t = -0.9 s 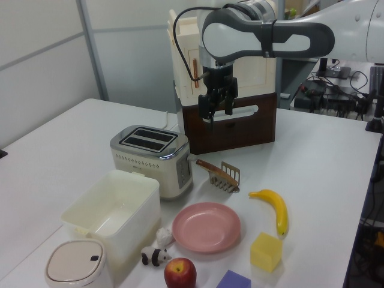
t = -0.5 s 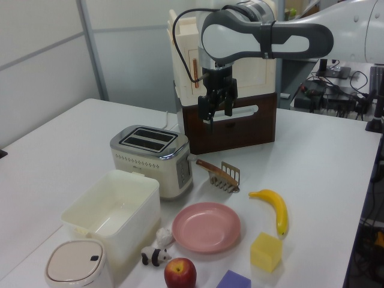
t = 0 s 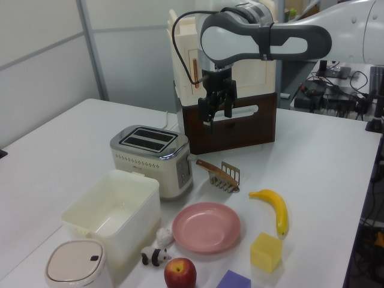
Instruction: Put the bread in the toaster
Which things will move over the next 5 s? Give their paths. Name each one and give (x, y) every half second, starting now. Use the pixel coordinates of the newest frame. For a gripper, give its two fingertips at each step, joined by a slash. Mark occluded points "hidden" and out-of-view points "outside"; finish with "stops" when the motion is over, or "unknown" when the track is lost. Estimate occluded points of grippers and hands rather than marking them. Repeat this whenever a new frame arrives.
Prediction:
slice of bread: (217, 175) (217, 175) (217, 175) (217, 175) (217, 173) (220, 168) (220, 151) (215, 120) (181, 106) (153, 110) (139, 123)
gripper: (228, 117)/(211, 131) (233, 117)/(219, 131) (229, 131)/(217, 145) (221, 149)/(210, 163) (214, 164)/(206, 176) (219, 156)/(217, 159) (220, 141)/(219, 143) (218, 109)/(216, 111) (187, 91)/(185, 93) (159, 100)/(156, 101) (143, 118)/(141, 119)

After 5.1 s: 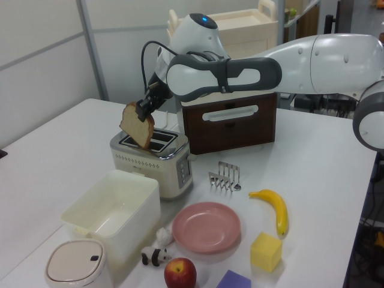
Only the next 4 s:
slice of bread: (137, 125) (143, 125) (149, 124) (143, 120) (144, 118) (145, 124) (147, 131) (142, 145) (142, 146)
gripper: (143, 118)/(140, 120) (149, 118)/(146, 119) (154, 118)/(152, 119) (150, 113)/(147, 114) (150, 109)/(148, 110) (152, 115)/(149, 117) (154, 122)/(150, 125) (162, 116)/(146, 128) (179, 127)/(163, 139)

